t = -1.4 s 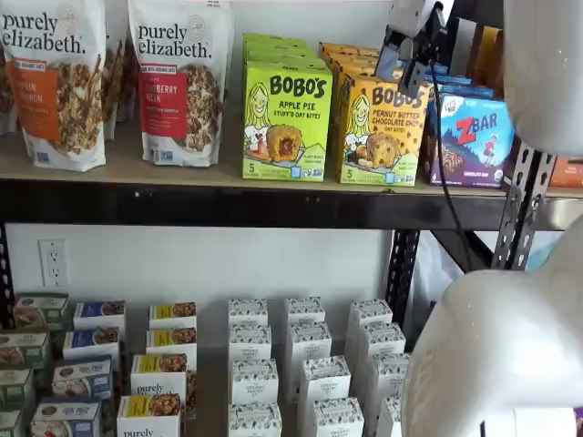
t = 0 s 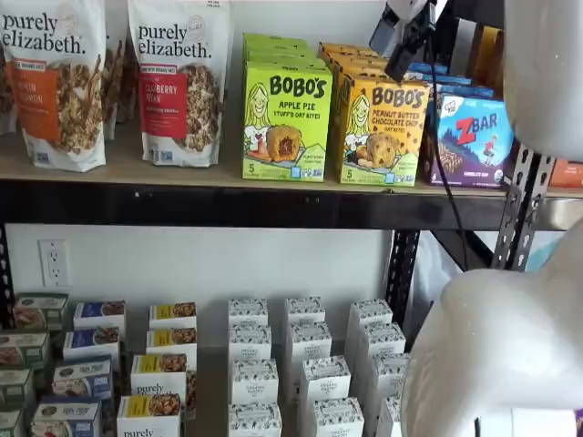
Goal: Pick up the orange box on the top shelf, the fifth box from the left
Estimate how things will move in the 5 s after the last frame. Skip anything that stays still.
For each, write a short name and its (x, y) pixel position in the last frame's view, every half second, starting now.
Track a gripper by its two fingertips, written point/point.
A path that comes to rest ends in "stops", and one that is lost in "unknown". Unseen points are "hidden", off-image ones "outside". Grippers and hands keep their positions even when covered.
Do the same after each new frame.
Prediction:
robot gripper: (393, 78)/(376, 51) (386, 88)/(372, 59) (381, 100)/(368, 69) (381, 111)/(368, 79) (384, 121)/(370, 88) (384, 126)/(371, 93) (381, 125)/(372, 102) (378, 124)/(373, 107) stops

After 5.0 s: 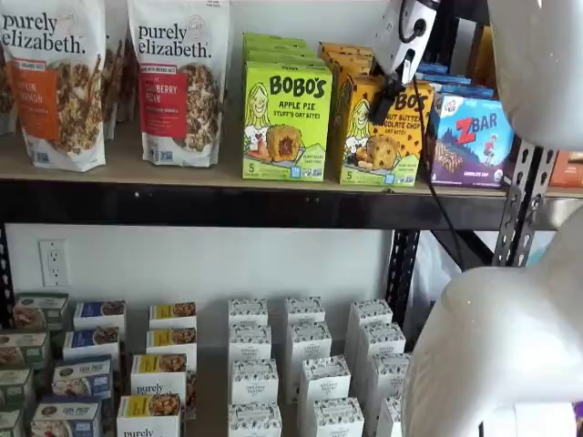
orange Bobo's peanut butter chocolate chip box: (383, 130) (383, 128) (394, 122) (404, 113) (415, 110) (426, 118) (435, 127) (442, 136) (446, 139) stops
robot gripper: (376, 123)/(372, 107) (376, 121)/(372, 106) (386, 115)/(381, 99) (397, 103)/(391, 87) (408, 98)/(402, 82) (419, 105)/(411, 89) (427, 116)/(419, 99) (435, 123)/(427, 106) (439, 126)/(430, 109) stops

